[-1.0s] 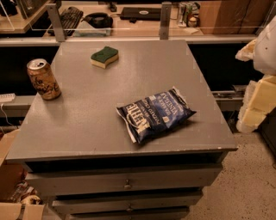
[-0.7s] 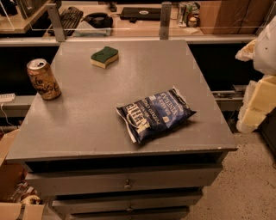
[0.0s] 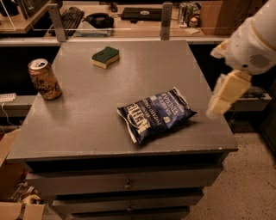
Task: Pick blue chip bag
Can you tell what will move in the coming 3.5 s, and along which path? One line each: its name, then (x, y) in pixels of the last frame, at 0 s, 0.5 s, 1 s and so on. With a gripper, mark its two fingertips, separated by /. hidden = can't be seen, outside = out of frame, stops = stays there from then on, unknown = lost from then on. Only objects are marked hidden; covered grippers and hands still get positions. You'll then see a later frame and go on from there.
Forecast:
blue chip bag: (155, 114) (155, 114) (155, 114) (155, 114) (154, 114) (154, 114) (157, 101) (156, 86)
robot gripper: (212, 53)/(211, 116) (189, 61)/(185, 116) (178, 71)/(172, 121) (176, 83)/(169, 124) (173, 91)/(169, 115) (170, 92)/(169, 99) (169, 74)/(169, 79) (168, 59)/(168, 64)

